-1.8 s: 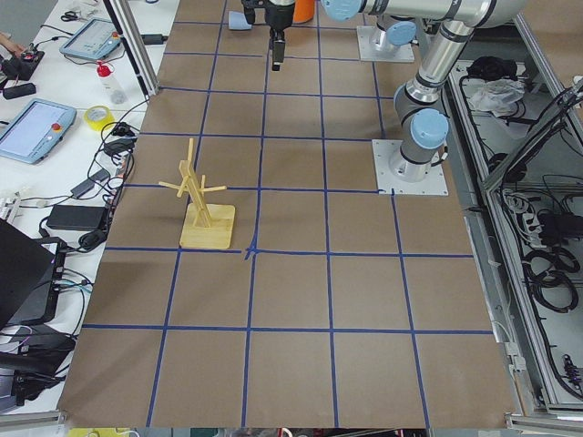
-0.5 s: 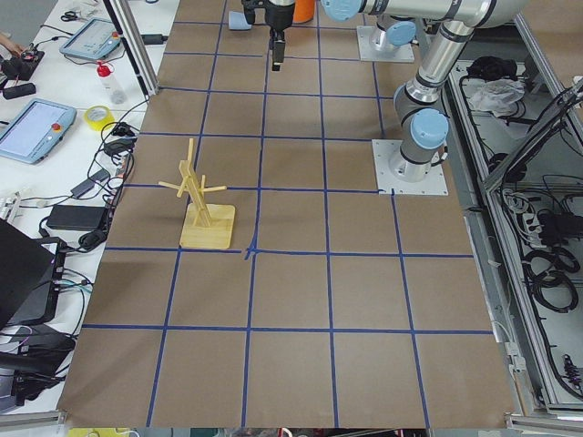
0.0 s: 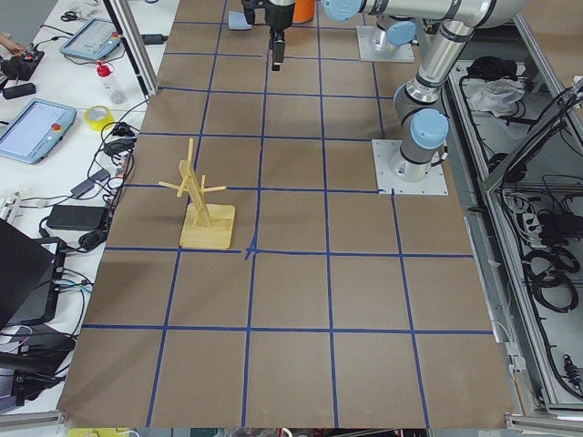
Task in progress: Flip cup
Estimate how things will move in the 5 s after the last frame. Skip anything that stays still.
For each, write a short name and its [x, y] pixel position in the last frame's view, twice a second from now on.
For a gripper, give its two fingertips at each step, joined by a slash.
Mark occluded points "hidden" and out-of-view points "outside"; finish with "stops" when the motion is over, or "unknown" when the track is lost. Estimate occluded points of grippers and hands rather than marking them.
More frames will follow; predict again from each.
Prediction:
light blue cup: [240, 21] [240, 21] [240, 21] [240, 21] [240, 21] [240, 21] [240, 21] [239, 21] [237, 20] [235, 38] [232, 61]
robot's right gripper: outside outside [265, 0]/outside outside [247, 4]/outside [239, 19]/[243, 8] [241, 26]/[244, 15] [241, 31]/[245, 20] [238, 32]/[241, 23] [230, 36]/[229, 26] [237, 64]/[228, 53]

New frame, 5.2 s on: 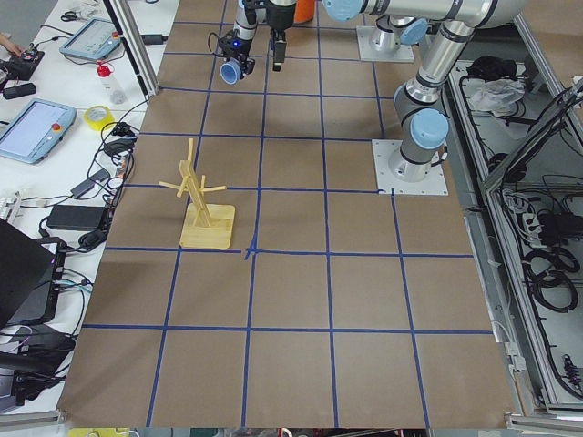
light blue cup: [231, 71] [238, 85] [245, 98] [247, 103] [248, 105] [246, 104] stops
robot's left gripper: [276, 71]/[274, 52] [276, 71]/[274, 52] [276, 71]/[274, 52] [276, 71]/[274, 52] [276, 71]/[274, 52] [277, 71]/[274, 52] [277, 71]/[274, 52] [277, 71]/[274, 52] [274, 71]/[272, 52] [263, 85]/[261, 63] [254, 105]/[252, 83]
robot's right gripper: [242, 78]/[229, 68] [249, 100]/[232, 92] [254, 105]/[237, 98] [256, 111]/[239, 105] [257, 111]/[241, 105] [258, 109]/[242, 104] [258, 100]/[238, 92] [251, 70]/[232, 59] [235, 30]/[227, 14] [250, 2]/outside outside

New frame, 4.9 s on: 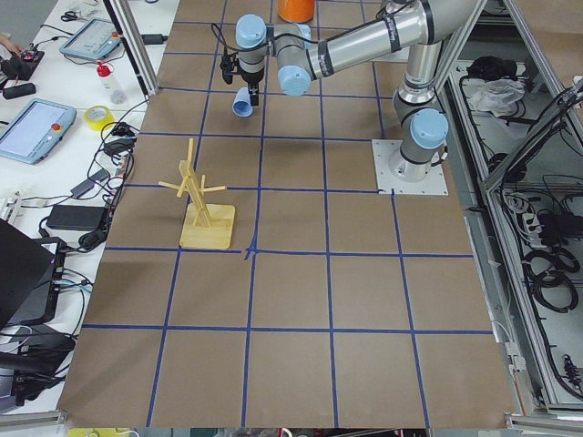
light blue cup: [242, 102] [242, 102] [243, 102] [244, 103] [244, 101] [242, 98] [225, 105] [216, 117] [219, 138] [221, 148] [219, 148]
robot's left gripper: [255, 104]/[253, 82] [250, 111]/[248, 88] [247, 112]/[246, 92] [247, 106]/[246, 91] [246, 98]/[245, 89] [242, 90]/[242, 88] [221, 81]/[221, 80] [216, 113]/[216, 112] [224, 134]/[224, 133] [224, 137]/[226, 133] [222, 123]/[229, 106]
robot's right gripper: outside [266, 0]/outside [264, 4]/outside [264, 2]/outside stops

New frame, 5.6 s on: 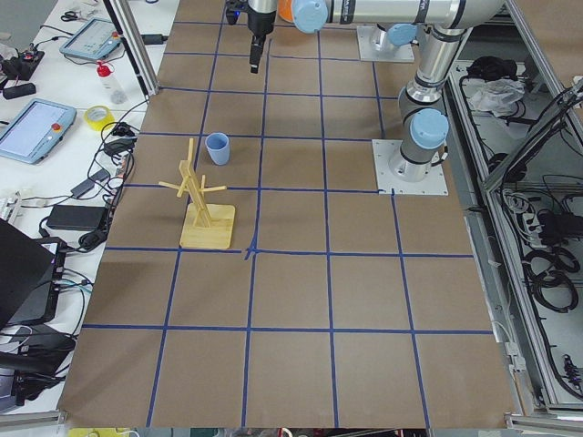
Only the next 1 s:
robot's left gripper: [255, 72]/[259, 55] [263, 64]/[264, 46] [264, 62]/[265, 45]

